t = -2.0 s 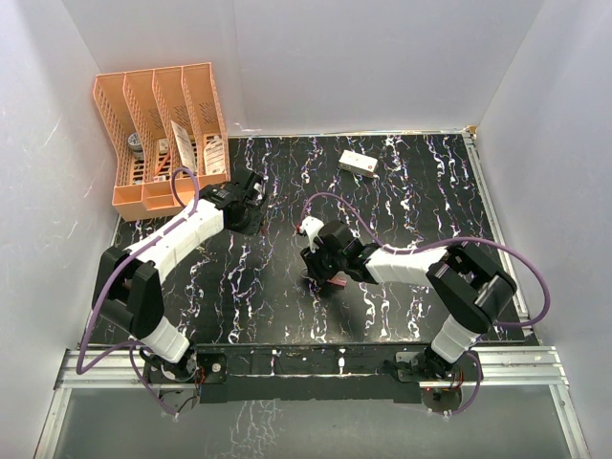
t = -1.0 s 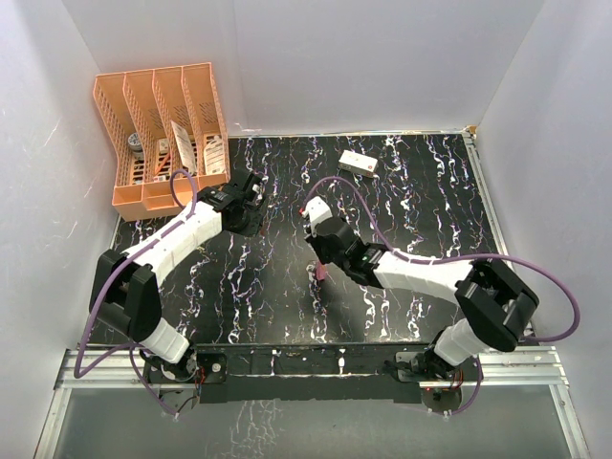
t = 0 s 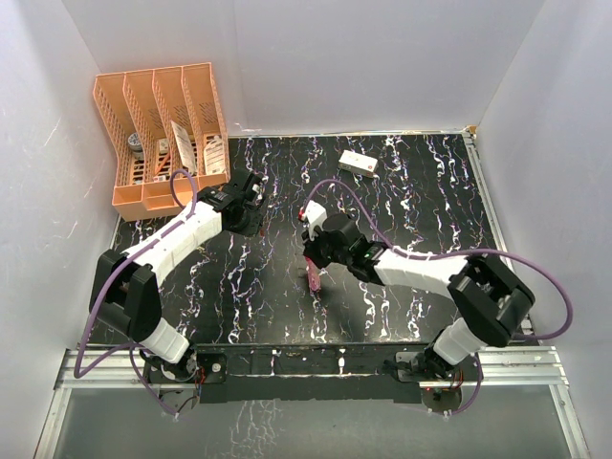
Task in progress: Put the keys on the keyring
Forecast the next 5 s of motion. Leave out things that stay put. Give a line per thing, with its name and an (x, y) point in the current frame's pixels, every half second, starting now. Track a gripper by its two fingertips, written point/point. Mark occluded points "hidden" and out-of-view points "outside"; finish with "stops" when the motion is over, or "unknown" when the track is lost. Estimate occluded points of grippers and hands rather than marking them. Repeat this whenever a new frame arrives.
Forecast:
robot's right gripper: (304, 253)/(305, 252) (305, 251)/(306, 250) (302, 256)/(313, 246) (306, 259)/(316, 246) (307, 262)/(313, 246) (304, 271)/(309, 256) (302, 271)/(306, 255) (300, 262)/(302, 253) (300, 260)/(302, 255) (301, 257)/(301, 254) (302, 254)/(305, 245)

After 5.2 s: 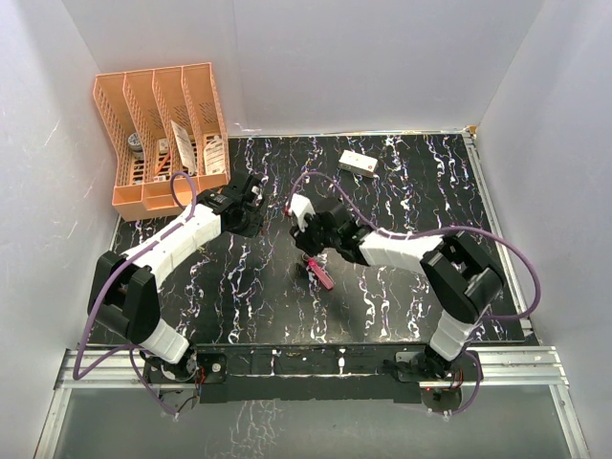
robot's right gripper: (296, 245)/(301, 238) (301, 254)/(309, 248) (301, 263)/(313, 253) (302, 259)/(312, 251) (304, 257)/(309, 254) (303, 249)/(312, 244) (308, 267)/(323, 259) (306, 268)/(320, 260) (309, 262)/(316, 259) stops

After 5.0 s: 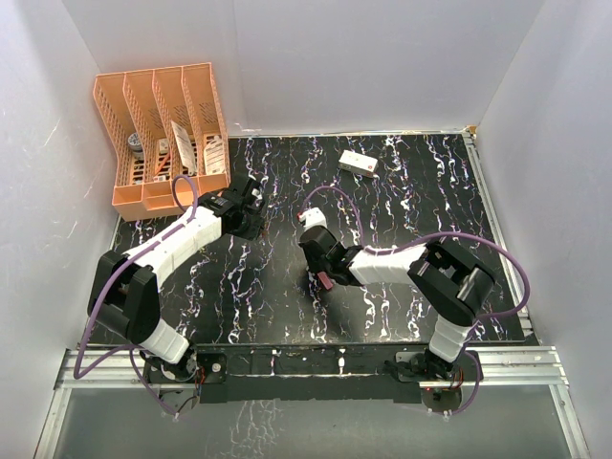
keyring with pink strap: (320, 273) (322, 276) (321, 277) (322, 278) (322, 278) (322, 278) (323, 278) (328, 269) (330, 260) (324, 260) (320, 258)
small red key: (264, 233) (264, 233) (264, 232) (265, 231) (265, 231) (265, 231) (265, 231) (266, 226) (270, 215) (278, 208) (286, 209)
robot's left gripper: (260, 229)/(260, 228) (260, 229)/(260, 228) (260, 229)/(260, 228) (261, 227)/(261, 227) (261, 227)/(261, 227) (261, 227)/(261, 227) (261, 228)/(261, 227) (261, 228)/(261, 228) (267, 211)/(267, 211) (279, 206)/(279, 206) (285, 207)/(285, 206)
robot's right gripper: (311, 259)/(314, 258) (316, 252)/(317, 251) (309, 253)/(320, 248) (313, 269)/(325, 264) (311, 270)/(323, 266) (310, 266)/(321, 262) (313, 264)/(319, 262) (319, 264)/(321, 263) (316, 244)/(318, 243) (315, 251)/(316, 250) (310, 248)/(311, 246)

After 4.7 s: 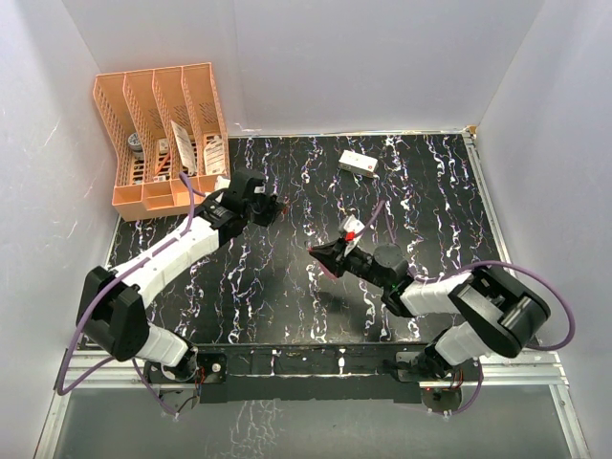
keyring with pink strap: (320, 261) (320, 256) (324, 253) (324, 245) (325, 243) (325, 241) (321, 235) (318, 231) stops
small red key: (283, 208) (288, 209) (291, 212) (294, 217) (298, 223) (301, 224) (301, 221) (300, 218) stops
robot's left gripper: (283, 204)/(283, 204) (287, 209)/(287, 209) (292, 210)/(292, 210) (295, 216)/(295, 216) (297, 219)/(297, 218) (303, 224)/(303, 224) (300, 221)/(300, 220) (298, 217)/(298, 216) stops
robot's right gripper: (310, 250)/(311, 248) (312, 243)/(313, 242) (317, 238)/(319, 237) (316, 229)/(318, 227) (320, 228)/(321, 227) (320, 231)/(321, 230) (314, 219)/(316, 217) (310, 218)/(311, 216) stops

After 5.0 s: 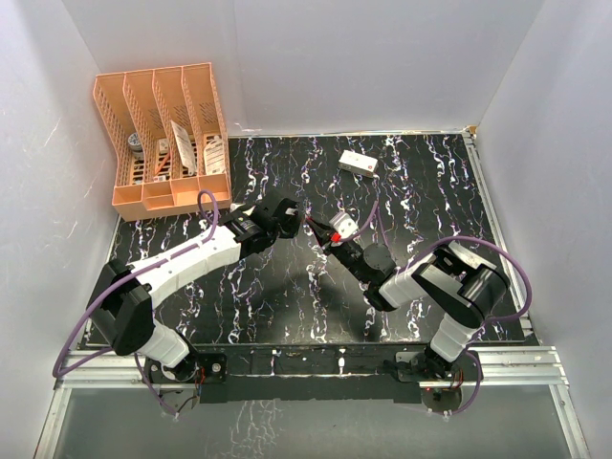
keyring with pink strap: (315, 229) (315, 229) (315, 229) (315, 229) (315, 229) (315, 228) (315, 228) (315, 228) (314, 224) (310, 215) (309, 210)
small red key: (301, 216) (302, 216) (303, 216) (303, 216) (303, 217) (303, 217) (304, 218) (304, 219) (303, 215) (299, 207) (297, 204)
robot's right gripper: (307, 219)/(308, 217) (307, 219)/(308, 217) (307, 218)/(309, 217) (308, 218)/(309, 217) (308, 218)/(309, 216) (308, 218)/(310, 216) (309, 217)/(310, 215) (309, 216)/(311, 215) (308, 212)/(309, 211) (303, 201)/(305, 200) (301, 192)/(302, 191)

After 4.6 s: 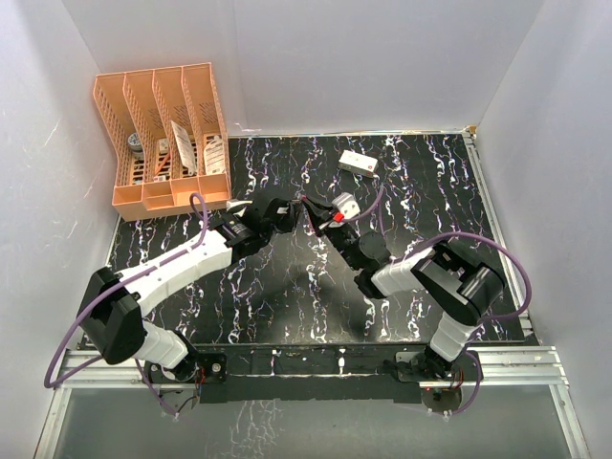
robot's right gripper: (302, 198)/(304, 197) (301, 192)/(302, 191) (302, 191)/(304, 189) (313, 188)/(315, 187) (310, 191)/(312, 190) (310, 192)/(312, 191) (311, 195)/(312, 193) (312, 195)/(314, 193) (311, 195)/(313, 193) (309, 196)/(311, 194) (306, 196)/(308, 195)

